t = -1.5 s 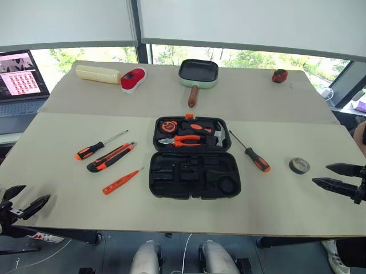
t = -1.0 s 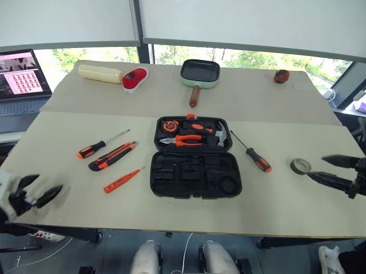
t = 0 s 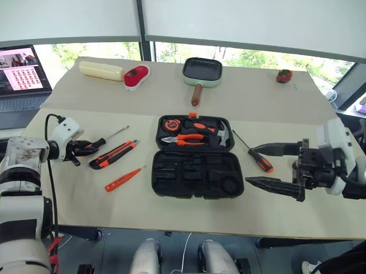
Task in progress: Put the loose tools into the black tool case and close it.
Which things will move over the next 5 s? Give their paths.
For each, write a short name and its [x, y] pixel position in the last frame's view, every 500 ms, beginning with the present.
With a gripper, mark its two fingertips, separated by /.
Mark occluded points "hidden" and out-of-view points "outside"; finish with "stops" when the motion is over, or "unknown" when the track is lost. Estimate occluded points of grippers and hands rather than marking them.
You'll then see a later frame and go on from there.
black and orange screwdriver: [102, 143] [132, 148] [162, 152] [188, 156] [190, 155] [190, 155] [192, 156] [187, 156] stops
black and orange screwdriver: [254, 152] [255, 153] [256, 153] [256, 153] [257, 154] [257, 154] [257, 154] [252, 152] [253, 152] [254, 154] [233, 120]
left gripper: [93, 143]/[99, 150] [122, 147]/[126, 153] [151, 151]/[154, 157] [176, 154]/[177, 160] [189, 150]/[186, 158] [192, 152]/[190, 156] [193, 152]/[192, 155] [176, 135]/[173, 156] [172, 146]/[169, 173] [172, 144]/[171, 171] [158, 148]/[158, 176]
right gripper: [252, 149]/[245, 179] [254, 153]/[244, 180] [256, 158]/[242, 181] [257, 165]/[241, 186] [257, 163]/[241, 184] [258, 160]/[241, 181] [257, 166]/[240, 185] [321, 184]/[295, 193] [287, 163]/[267, 171] [263, 158]/[259, 163] [249, 130]/[246, 138]

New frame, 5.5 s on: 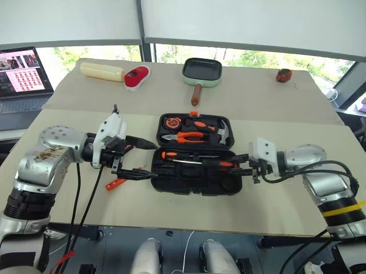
black and orange screwdriver: [208, 163] [205, 162] [203, 162] [202, 163] [199, 163] [202, 164] [206, 164] [202, 163] [206, 164] [202, 163] [202, 163]
left gripper: [158, 148]/[158, 175] [158, 147]/[159, 175] [159, 146]/[160, 173] [160, 145]/[161, 172] [161, 145]/[161, 171] [161, 143]/[162, 170] [156, 143]/[158, 168] [144, 144]/[149, 168] [83, 176]/[97, 197] [111, 164]/[120, 183] [118, 175]/[121, 183]
right gripper: [226, 160]/[227, 171] [222, 154]/[222, 169] [213, 157]/[212, 167] [203, 159]/[202, 164] [198, 160]/[197, 164] [200, 161]/[200, 165] [208, 155]/[207, 159] [209, 137]/[208, 142] [213, 150]/[210, 179] [207, 151]/[200, 180] [210, 152]/[199, 179]

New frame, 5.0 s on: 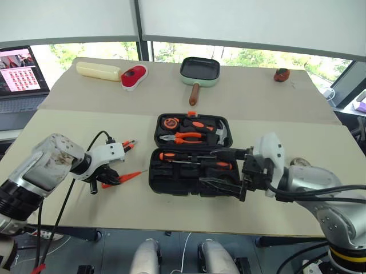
orange voltage tester pen: [122, 179] [157, 146] [175, 162] [178, 165] [178, 164] [181, 164] [180, 164] [180, 164] [179, 164] [177, 165] [175, 166]
left gripper: [118, 176]/[121, 183] [153, 144]/[153, 151] [171, 158]/[170, 164] [173, 161]/[172, 167] [172, 148]/[169, 166] [180, 155]/[180, 161] [186, 155]/[185, 158] [185, 158]/[184, 161] [185, 160]/[183, 163] [183, 161]/[182, 164] [175, 162]/[175, 167]
right gripper: [210, 152]/[198, 179] [223, 160]/[211, 186] [227, 161]/[213, 185] [228, 158]/[212, 180] [226, 158]/[210, 179] [232, 158]/[217, 179] [234, 157]/[219, 179] [235, 158]/[220, 179] [235, 158]/[220, 179] [235, 158]/[219, 179] [229, 157]/[215, 180]

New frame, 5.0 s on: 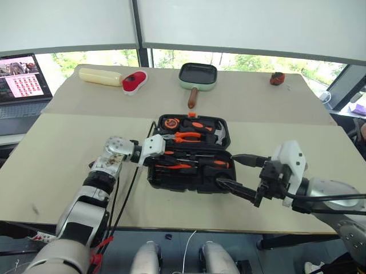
black and orange screwdriver: [183, 154] [183, 154] [189, 154] stops
orange and black utility knife: [113, 156] [111, 156] [117, 153] [120, 156] [150, 163] [180, 171] [188, 176] [186, 178] stops
roll of black tape: [297, 165] [297, 164] hidden [302, 167] [302, 167] [302, 167] [306, 169] [303, 167] [305, 168] [303, 168] [301, 167]
black tool case: [192, 154] [192, 154] [197, 153] [194, 153] [195, 153] [195, 153] [200, 153] [196, 152] stops
left gripper: [181, 162]/[180, 165] [95, 169]/[109, 188] [87, 151]/[102, 169] [111, 148]/[121, 164] [139, 158]/[145, 171] [166, 169]/[168, 177] [171, 172]/[173, 180] [177, 156]/[172, 181] [180, 168]/[178, 171] [176, 169]/[174, 172] [173, 170]/[172, 174]
right gripper: [230, 157]/[216, 180] [211, 153]/[201, 178] [204, 154]/[197, 180] [207, 159]/[198, 186] [214, 166]/[204, 192] [222, 172]/[209, 197] [224, 174]/[210, 197] [225, 173]/[210, 196] [224, 166]/[209, 190] [225, 169]/[210, 192] [225, 170]/[211, 194]

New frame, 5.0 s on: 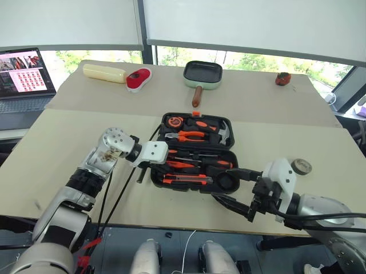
black and orange screwdriver: [188, 154] [190, 153] [189, 153] [189, 153] [187, 153] [186, 153] [189, 153] [189, 153] [189, 153] [189, 153] [188, 166]
black and orange screwdriver: [204, 162] [206, 162] [204, 162] [205, 162] [203, 161] [202, 161] [206, 161] [206, 161] [206, 161] [206, 161] [205, 174]
orange voltage tester pen: [178, 164] [180, 164] [179, 164] [180, 164] [178, 164] [177, 164] [180, 164] [180, 164] [180, 164] [181, 164] [178, 178]
orange and black utility knife: [186, 179] [187, 179] [186, 178] [187, 179] [186, 179] [184, 179] [187, 178] [187, 178] [187, 178] [188, 178] [186, 194]
roll of black tape: [301, 167] [304, 168] [303, 167] [305, 167] [297, 166] [252, 158] [227, 178] [229, 182] [229, 182] [230, 182] [231, 197]
black tool case: [196, 153] [199, 153] [197, 153] [198, 153] [196, 152] [194, 152] [198, 152] [198, 152] [198, 152] [199, 152] [197, 165]
left gripper: [173, 170]/[172, 174] [178, 162]/[176, 170] [181, 135]/[178, 160] [188, 146]/[184, 175] [184, 144]/[181, 173] [180, 146]/[176, 175] [177, 149]/[173, 178] [176, 150]/[172, 179] [149, 135]/[156, 155] [157, 149]/[157, 152] [152, 171]/[152, 174]
right gripper: [225, 170]/[211, 194] [249, 178]/[233, 198] [331, 192]/[304, 202] [304, 165]/[282, 174] [291, 161]/[282, 168] [246, 158]/[242, 163] [224, 179]/[220, 188] [224, 180]/[218, 203] [251, 153]/[241, 170] [242, 156]/[241, 158] [242, 179]/[242, 182]

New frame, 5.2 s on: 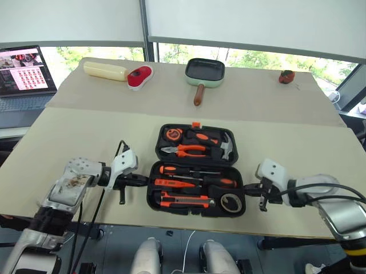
black and orange screwdriver: [188, 171] [187, 175] [185, 175] [187, 172] [189, 168] [189, 163] hidden hidden hidden hidden hidden
black and orange screwdriver: [205, 180] [204, 184] [203, 184] [205, 181] [207, 176] [206, 172] hidden hidden hidden hidden hidden
orange voltage tester pen: [177, 184] [176, 188] [174, 189] [177, 186] [180, 181] [180, 175] hidden hidden hidden hidden hidden
orange and black utility knife: [185, 200] [184, 205] [183, 206] [185, 202] [188, 197] [186, 193] [183, 195] hidden hidden hidden hidden
roll of black tape: [231, 203] [231, 207] [229, 207] [232, 204] [233, 198] [230, 196] [226, 200] hidden hidden hidden hidden
black tool case: [197, 171] [196, 175] [194, 175] [196, 170] [199, 162] [199, 165] [196, 181] [196, 183] [203, 178] stops
left gripper: [150, 179]/[150, 183] [143, 173]/[145, 179] [162, 149]/[163, 154] [165, 141]/[165, 144] [161, 135]/[161, 138] [147, 138]/[150, 144] [133, 142]/[141, 153] [159, 142]/[161, 149] [174, 158]/[173, 161] [189, 166]/[188, 169] [200, 170]/[198, 174]
right gripper: [242, 188]/[242, 192] [252, 184]/[248, 192] [236, 156]/[235, 161] [234, 146]/[234, 150] [238, 140]/[238, 143] [248, 151]/[245, 158] [249, 194]/[245, 205] [229, 219]/[228, 223] [237, 193]/[236, 195] [232, 193]/[231, 195] [225, 197]/[225, 200]

